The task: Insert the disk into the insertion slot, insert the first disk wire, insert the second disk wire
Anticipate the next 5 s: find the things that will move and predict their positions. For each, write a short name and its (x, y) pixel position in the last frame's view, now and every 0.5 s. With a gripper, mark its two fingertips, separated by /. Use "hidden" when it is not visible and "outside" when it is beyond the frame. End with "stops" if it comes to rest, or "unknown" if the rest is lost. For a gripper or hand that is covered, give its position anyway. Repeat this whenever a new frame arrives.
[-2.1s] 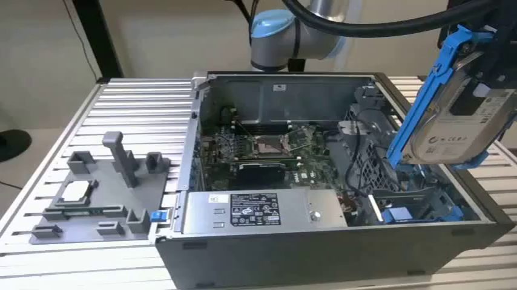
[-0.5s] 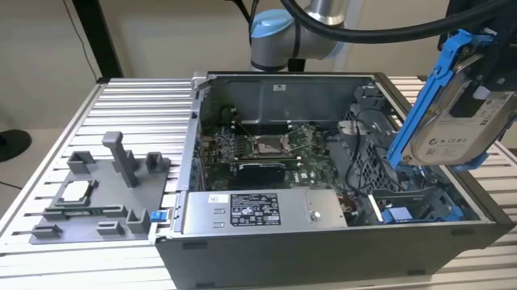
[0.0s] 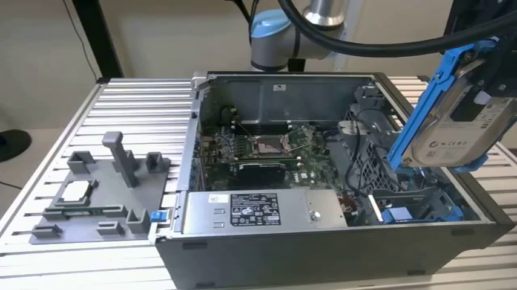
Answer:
hard disk in blue caddy: (468, 111) (470, 119) (474, 129) (476, 136) (472, 142) (467, 149) (460, 155) (455, 160) (449, 163) (444, 166) (441, 168)
gripper: (453, 111)/(453, 111) (456, 119)/(456, 119) (462, 129)/(462, 129) (462, 135)/(462, 135) (457, 141)/(457, 141) (453, 147)/(453, 147) (449, 153)/(449, 153) (444, 158)/(444, 158) (438, 159)/(438, 159) (433, 163)/(433, 163) (429, 165)/(429, 165)

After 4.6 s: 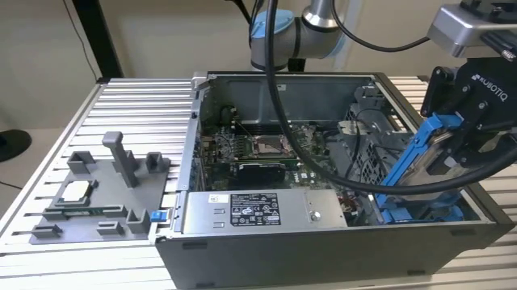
hard disk in blue caddy: (443, 167) (441, 168) (439, 168) (439, 168) (438, 169) (436, 170) (434, 173) (431, 176) (429, 179) (425, 183) (422, 188)
gripper: (432, 163)/(432, 163) (429, 165)/(429, 165) (429, 165)/(429, 165) (429, 164)/(429, 164) (427, 166)/(427, 166) (425, 168)/(425, 168) (425, 168)/(425, 168) (424, 169)/(424, 169) (421, 174)/(421, 174) (418, 178)/(418, 178) (416, 182)/(416, 182)

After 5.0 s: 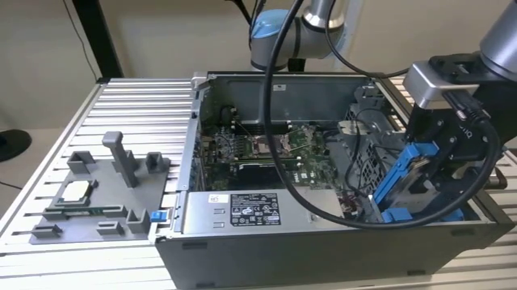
hard disk in blue caddy: (422, 188) (421, 189) (418, 192) (413, 198) (408, 204) (403, 209) (400, 213) stops
gripper: (416, 182)/(416, 182) (414, 185)/(414, 185) (411, 175)/(421, 192) (404, 155)/(435, 208) (407, 150)/(439, 204) (409, 144)/(442, 197) (409, 140)/(442, 192) (410, 134)/(442, 185) (412, 129)/(445, 180) (407, 127)/(438, 176) (406, 128)/(436, 176)

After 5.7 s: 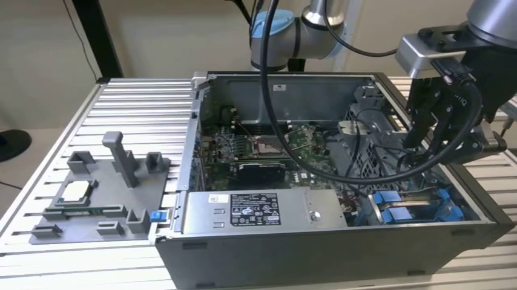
gripper: (408, 128)/(439, 176) (408, 129)/(439, 176) (406, 130)/(437, 178) (404, 132)/(435, 179) (404, 132)/(434, 180) (402, 132)/(432, 180) (402, 132)/(432, 180) (412, 160)/(412, 160) (412, 161)/(412, 161) (417, 162)/(417, 162) (424, 165)/(424, 165)

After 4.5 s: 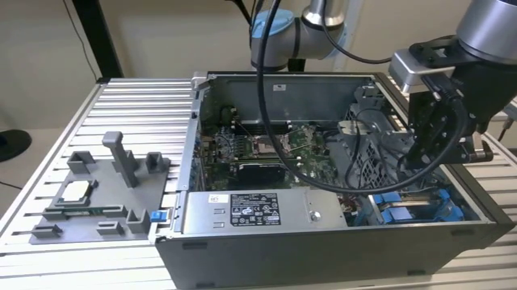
gripper: (417, 162)/(417, 162) (424, 165)/(424, 165) (429, 169)/(429, 169) (432, 173)/(432, 173) (431, 176)/(431, 176) (430, 178)/(430, 178) stops

